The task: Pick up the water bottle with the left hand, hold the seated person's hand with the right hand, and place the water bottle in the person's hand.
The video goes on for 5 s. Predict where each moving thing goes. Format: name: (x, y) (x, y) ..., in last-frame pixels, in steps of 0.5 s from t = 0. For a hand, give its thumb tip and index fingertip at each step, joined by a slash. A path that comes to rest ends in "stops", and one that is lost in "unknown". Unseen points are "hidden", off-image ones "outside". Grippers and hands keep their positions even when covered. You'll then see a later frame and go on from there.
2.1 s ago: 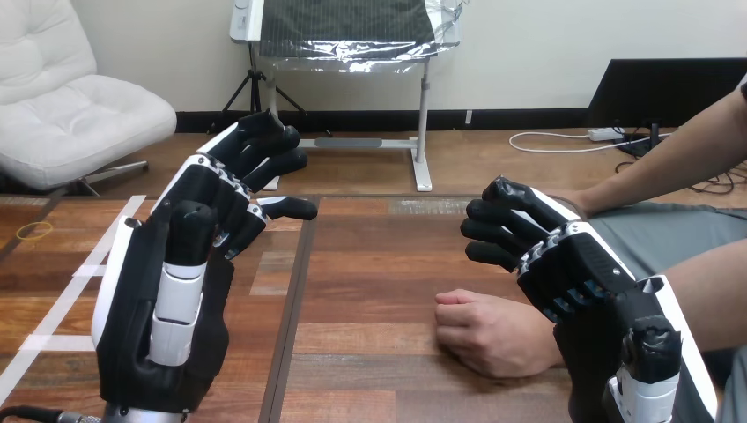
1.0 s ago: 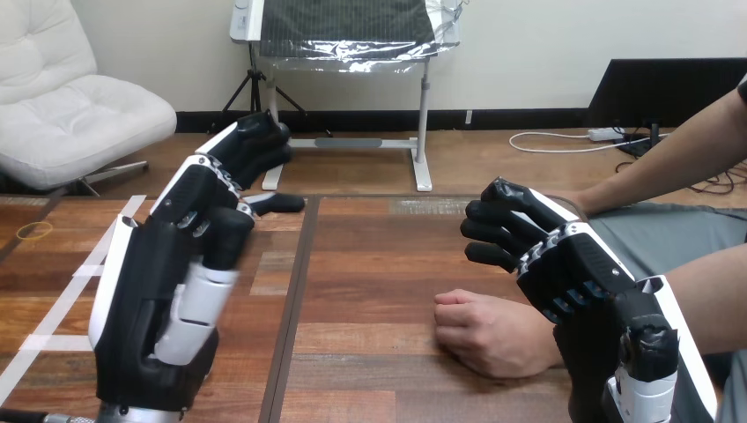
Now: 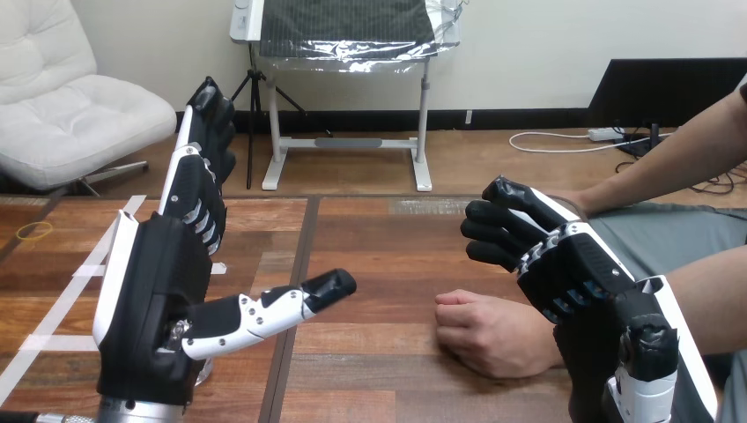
left robot hand: (351, 279)/(211, 78) (323, 269)/(180, 80) (245, 230)/(96, 71) (188, 206)/(49, 74) (178, 206)/(49, 88) (168, 206)/(49, 102) (175, 215)/(44, 113) (183, 230)/(47, 133) (184, 241)/(57, 154) (184, 250)/(63, 171) (179, 252)/(64, 181)

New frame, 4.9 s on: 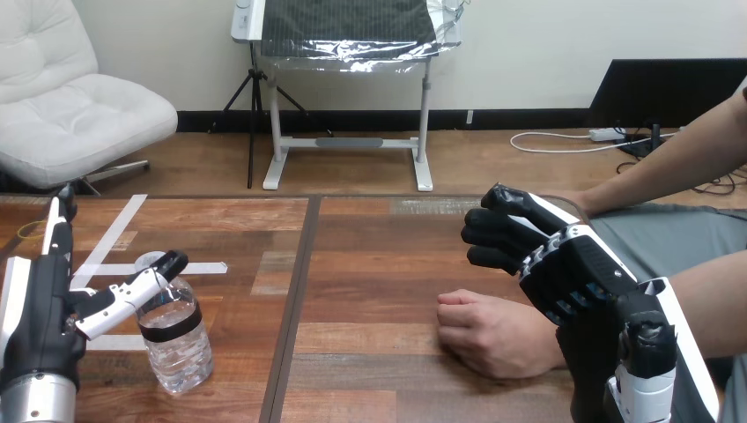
left robot hand: (184, 257)/(69, 185) (155, 230)/(47, 166) (121, 206)/(53, 159) (111, 168)/(49, 118) (91, 127)/(40, 63) (62, 92)/(35, 12) (79, 103)/(97, 5) (126, 123)/(162, 46) (136, 129)/(219, 61) (135, 136)/(252, 79) (129, 146)/(260, 96)

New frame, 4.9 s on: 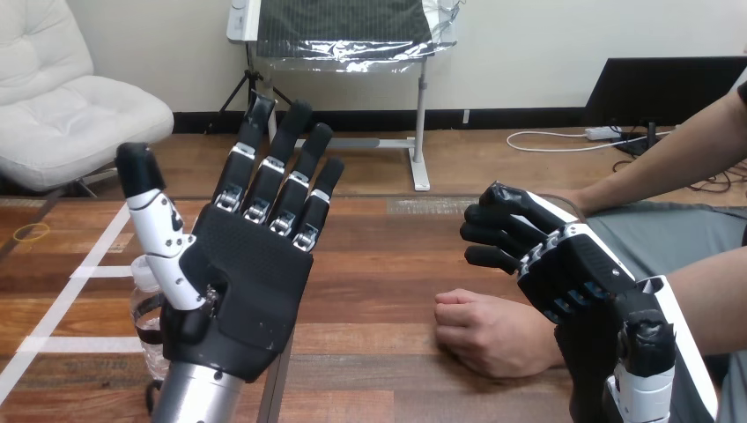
left robot hand: (132, 145)/(264, 97) (117, 150)/(247, 93) (140, 155)/(237, 130) (168, 159)/(213, 185) (170, 157)/(192, 204) (169, 156)/(191, 201) (160, 156)/(203, 167) (127, 159)/(218, 127) (95, 165)/(227, 113) (81, 169)/(227, 122) (75, 169)/(213, 122)
right robot hand: (647, 318)/(482, 193) (647, 317)/(482, 193) (647, 317)/(482, 193) (642, 313)/(480, 193) (640, 308)/(480, 190) (641, 302)/(478, 187) (641, 300)/(476, 186) (641, 300)/(476, 188) (642, 300)/(477, 188) stops

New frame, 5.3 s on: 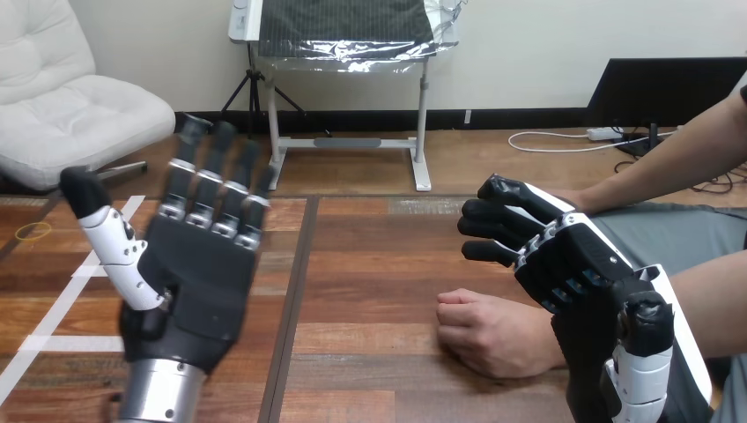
left robot hand: (72, 169)/(196, 118) (73, 165)/(138, 93) (82, 162)/(80, 72) (140, 157)/(36, 62) (179, 160)/(22, 54) (211, 176)/(30, 47) (222, 189)/(38, 48) (219, 208)/(49, 74) (216, 232)/(62, 111) (214, 246)/(73, 139) (213, 258)/(82, 161)

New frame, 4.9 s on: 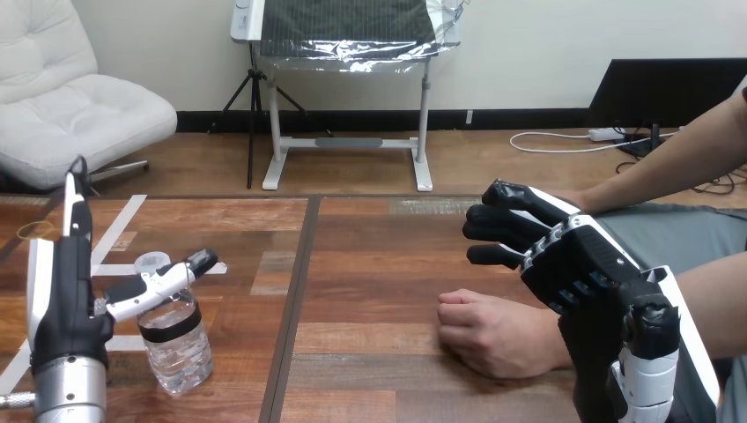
clear water bottle with black band: (173, 327) (173, 327) (171, 323) (169, 319) (168, 315) (168, 313) (168, 310) (167, 309) stops
left robot hand: (214, 255)/(81, 157) (212, 270)/(86, 176) (217, 276)/(97, 192) (224, 283)/(111, 205) (227, 284)/(118, 212) (230, 285)/(123, 217) (232, 285)/(128, 223) (230, 279)/(126, 230) (225, 282)/(123, 239) (223, 286)/(126, 250) (224, 284)/(126, 250)

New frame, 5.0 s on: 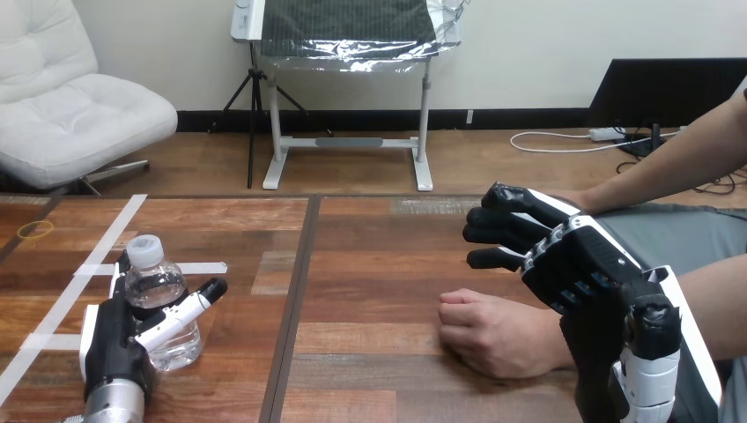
clear water bottle with black band: (162, 306) (163, 305) (163, 304) (160, 304) (159, 307) (158, 307) (158, 293) (156, 264) (153, 237) (157, 212) (162, 188)
left robot hand: (224, 284)/(126, 250) (226, 289)/(128, 250) (221, 284)/(138, 263) (215, 279)/(148, 269) (215, 276)/(155, 271) (215, 273)/(156, 268) (216, 258)/(153, 251) (215, 230)/(144, 219) (216, 206)/(137, 188) (224, 183)/(139, 160) (232, 160)/(141, 132)
right robot hand: (655, 304)/(483, 194) (655, 304)/(483, 195) (655, 304)/(482, 196) (655, 304)/(482, 196) (655, 304)/(482, 196) (657, 303)/(484, 196) (644, 294)/(492, 192) (609, 276)/(501, 185) (582, 269)/(505, 184) (559, 277)/(514, 187) (537, 284)/(524, 190)

